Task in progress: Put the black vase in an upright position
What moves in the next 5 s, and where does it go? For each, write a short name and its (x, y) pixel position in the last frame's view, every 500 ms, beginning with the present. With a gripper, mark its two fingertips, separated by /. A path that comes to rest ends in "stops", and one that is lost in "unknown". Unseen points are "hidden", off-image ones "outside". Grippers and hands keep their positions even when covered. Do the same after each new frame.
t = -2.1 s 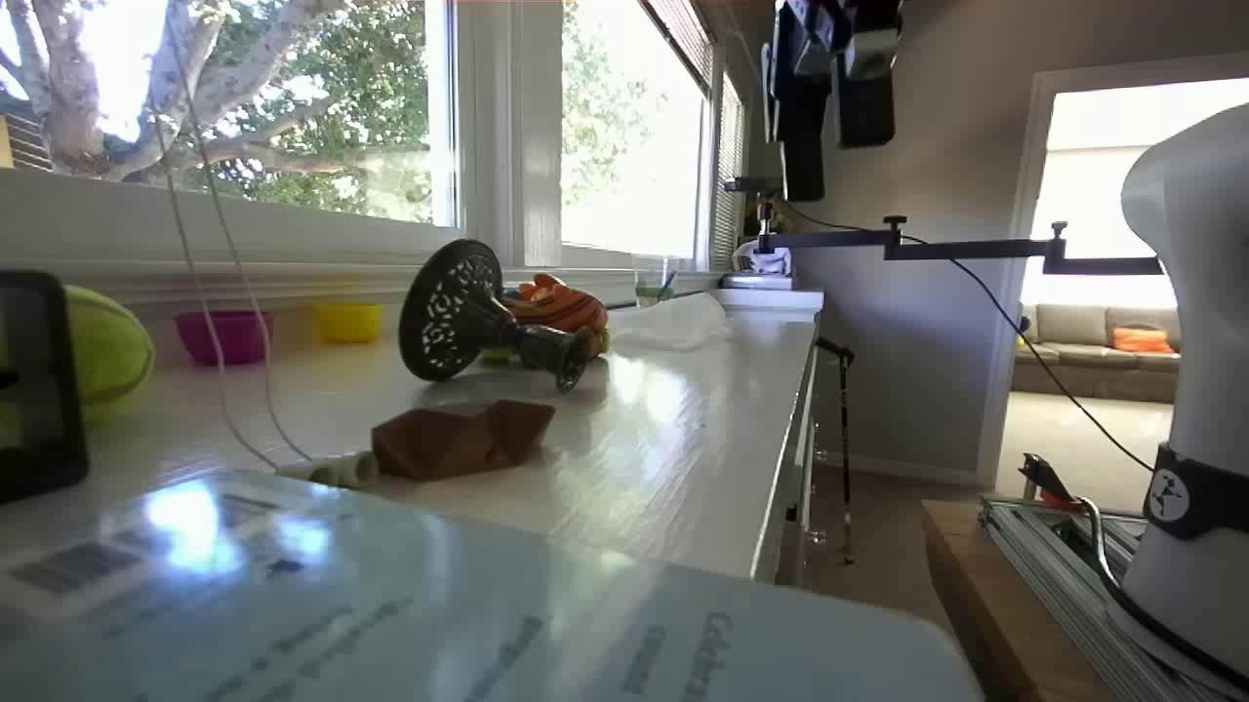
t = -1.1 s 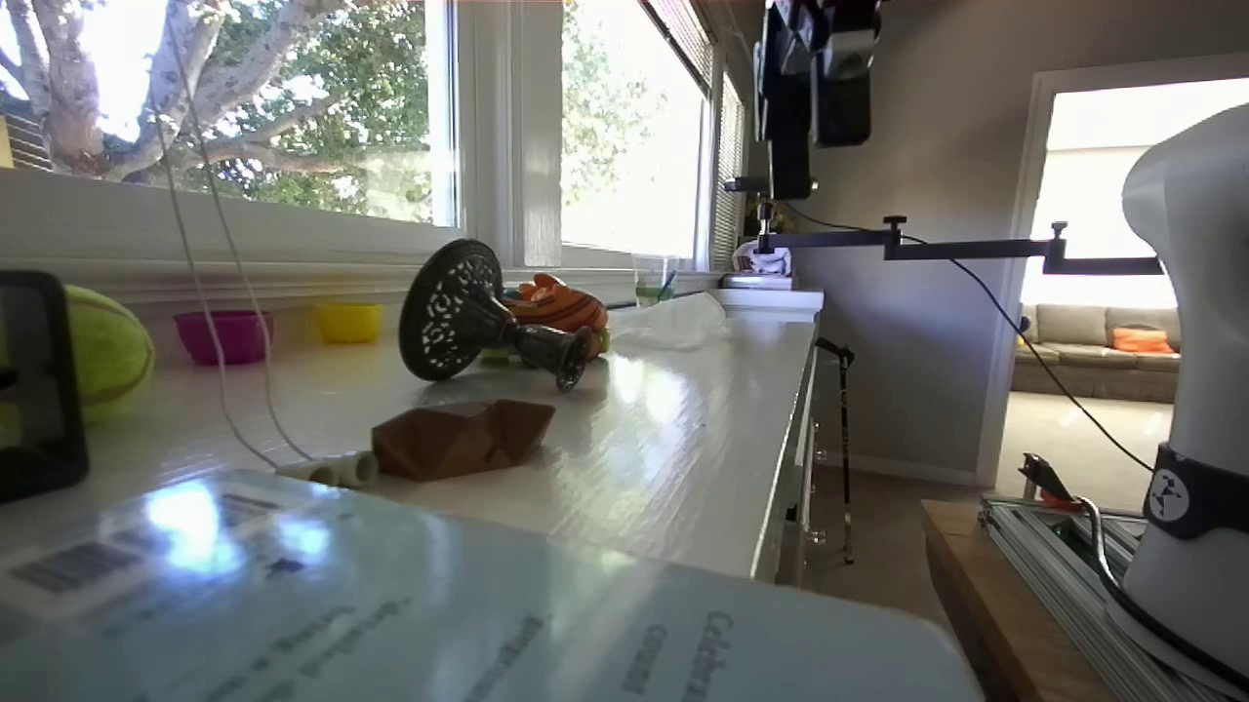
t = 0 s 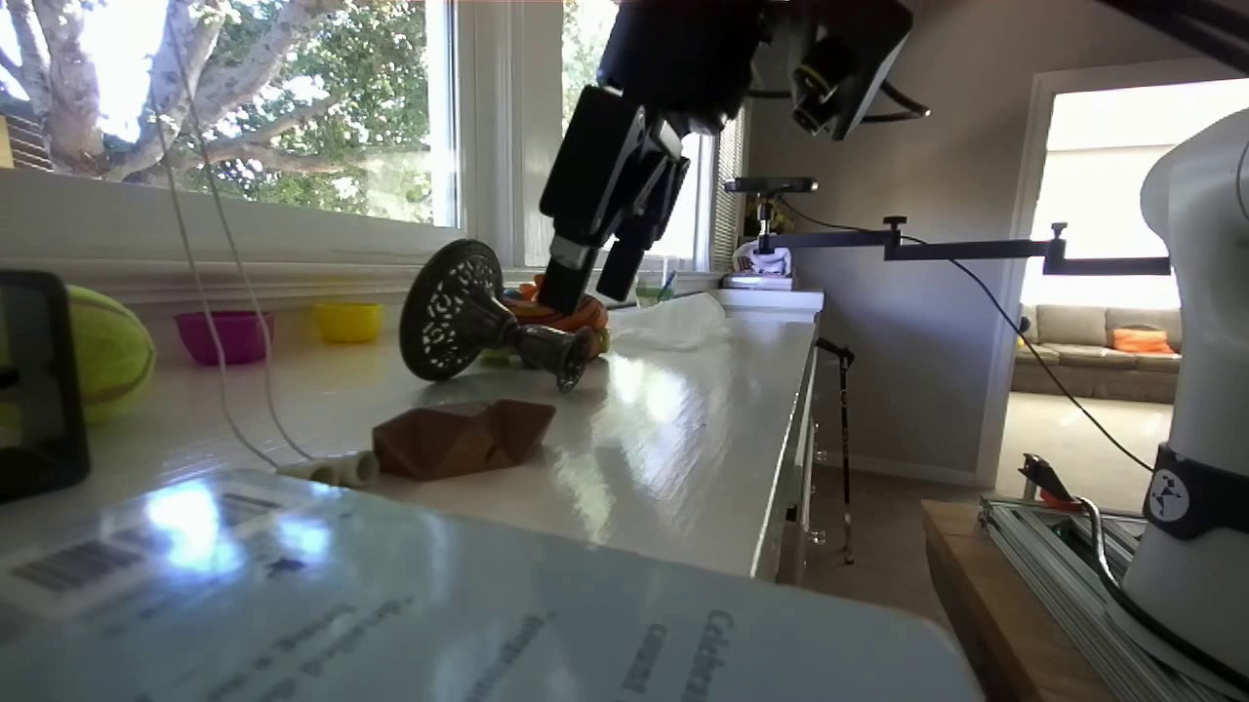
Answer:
black ornate metal vase: (488, 324) (488, 324) (488, 324) (468, 321) (430, 261) (373, 171) (347, 167) (334, 192) (340, 219) (353, 246) (358, 261)
gripper: (609, 294)/(561, 305) (573, 311)/(505, 325) (533, 328)/(472, 338) (508, 341)/(476, 347) (470, 289)/(436, 292) (407, 185)/(367, 180) (379, 194)/(336, 190) (371, 213)/(327, 210) (378, 239)/(333, 237) (392, 266)/(348, 267) (394, 284)/(350, 287)

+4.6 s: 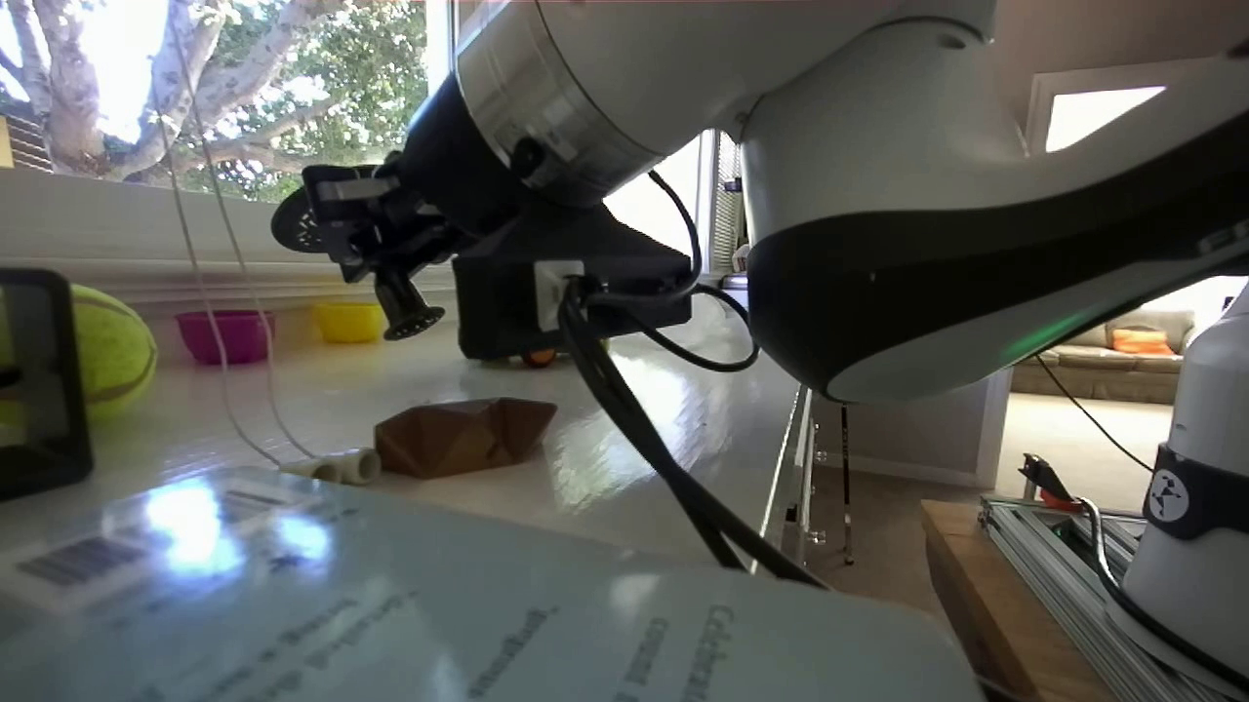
black ornate metal vase: (355, 252) (359, 263) (363, 274) (366, 285) (350, 296) (334, 306) (324, 312) (324, 312) (320, 313) (304, 314) (257, 292)
gripper: (392, 269)/(349, 271) (395, 286)/(351, 289) (403, 293)/(354, 297) (402, 293)/(357, 298) (428, 287)/(330, 299) (429, 281)/(326, 289) (444, 275)/(332, 282) (416, 277)/(287, 278) (405, 328)/(278, 341) (332, 332)/(259, 338) (301, 326)/(244, 331)

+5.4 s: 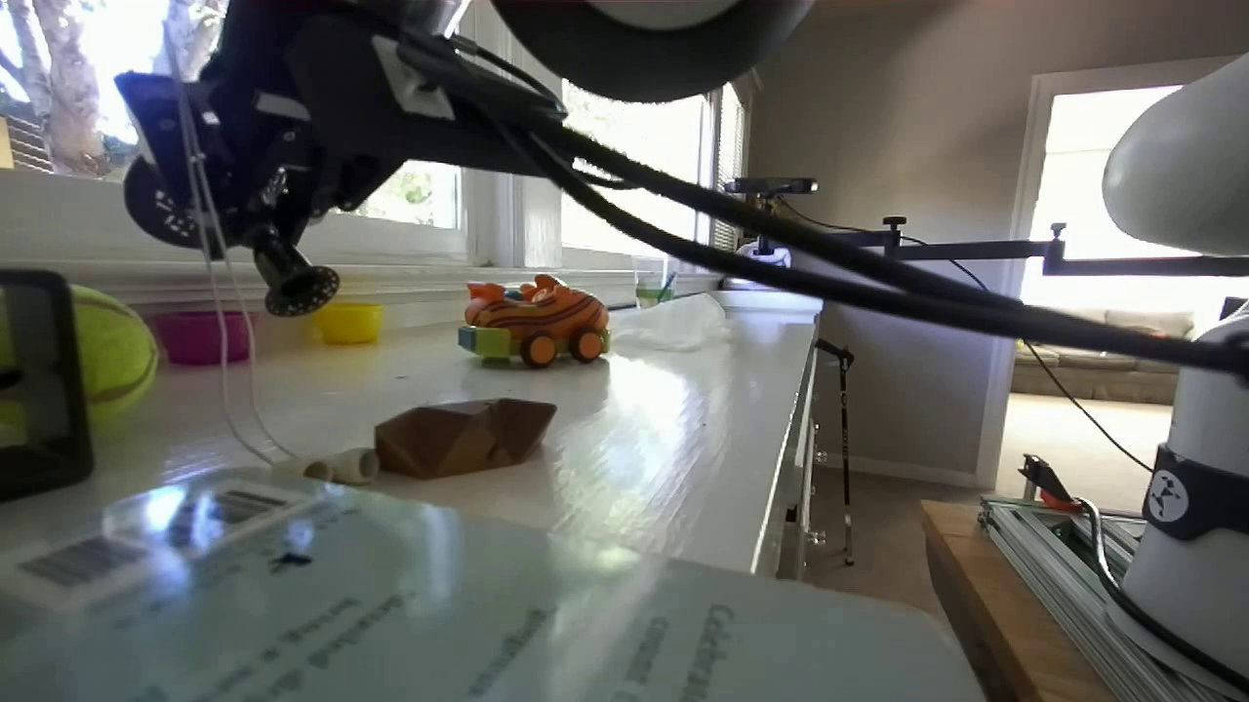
black ornate metal vase: (224, 226) (301, 228) (377, 230) (391, 263) (398, 281) (401, 280) (409, 279) (398, 288) (358, 312) stops
white blind cords with pulls: (232, 312) (293, 310) (353, 308) (192, 308) (232, 308) (206, 308) (228, 308) (218, 308) (214, 308) (224, 308) (209, 308)
gripper: (273, 243)/(213, 246) (312, 201)/(259, 206) (392, 245)/(350, 256) (404, 277)/(362, 290) (408, 293)/(366, 309) (409, 293)/(366, 309) (423, 292)/(380, 307) (436, 284)/(373, 305) (466, 260)/(353, 289) (444, 248)/(323, 264) (376, 235)/(235, 240)

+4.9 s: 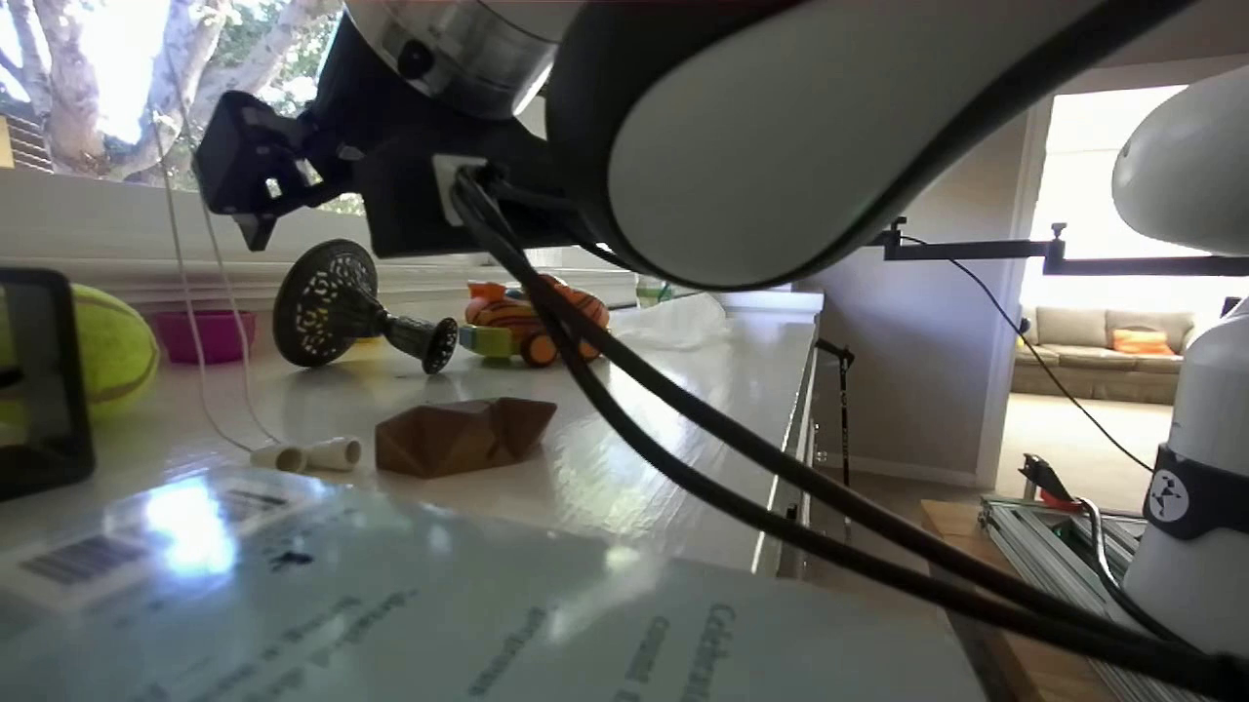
black ornate metal vase: (355, 312) (355, 312) (355, 312) (351, 312) (351, 312) (351, 312) (351, 312) (350, 311) (326, 282) (282, 212) (287, 189)
gripper: (390, 232)/(255, 237) (361, 227)/(212, 221) (441, 149)/(312, 121) (499, 158)/(384, 124) (467, 212)/(335, 163) (421, 221)/(282, 171) (407, 240)/(287, 204) (382, 284)/(333, 273) (341, 260)/(334, 259) (296, 176)/(288, 173) (298, 140)/(292, 136)

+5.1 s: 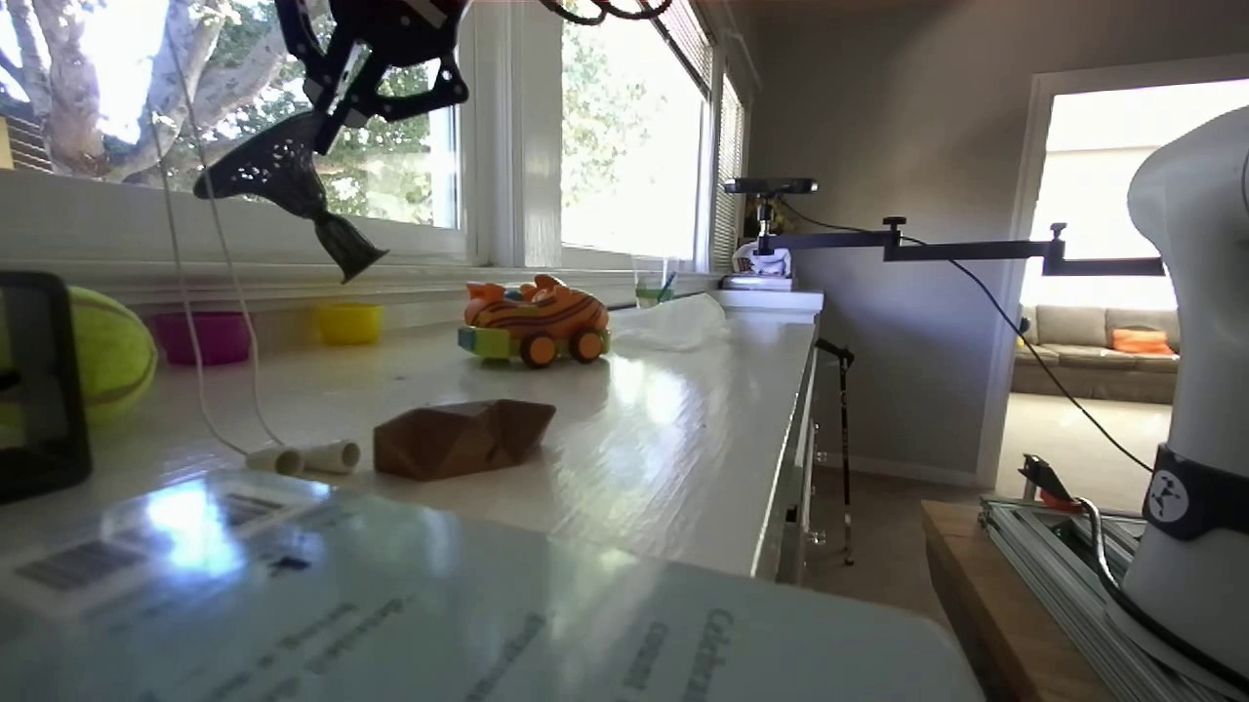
black ornate metal vase: (295, 189) (329, 174) (308, 178) (294, 182) (302, 184) (321, 212) (338, 248) (347, 264) (369, 278) (390, 291) (409, 298)
gripper: (318, 147)/(312, 143) (359, 133)/(353, 129) (341, 133)/(335, 128) (337, 136)/(332, 131) (346, 136)/(340, 130) (373, 175)/(368, 169) (386, 203)/(381, 197) (384, 208)/(378, 202) (412, 225)/(408, 219) (426, 248)/(407, 224) (448, 274)/(381, 186)

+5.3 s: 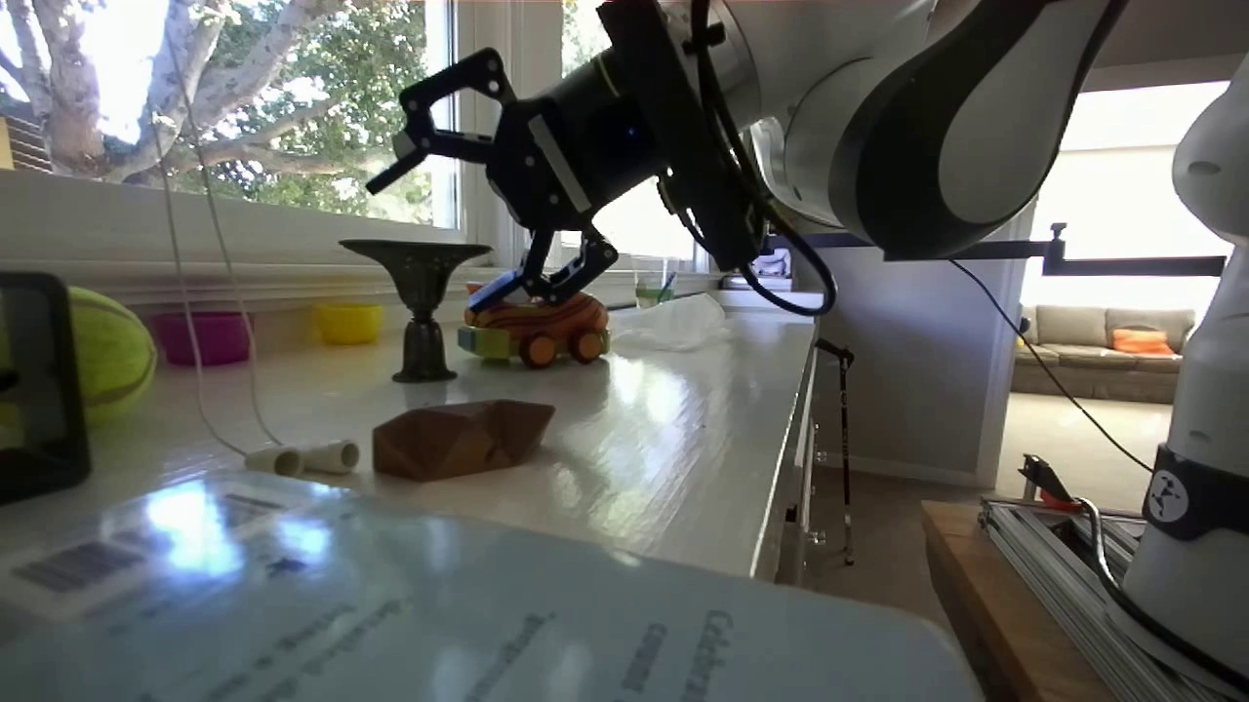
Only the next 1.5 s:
orange toy car: (535, 324) (537, 324) (564, 322) (560, 322)
gripper: (469, 300)/(376, 190) (484, 321)/(371, 248) (493, 235)/(375, 188) (550, 127)/(454, 73)

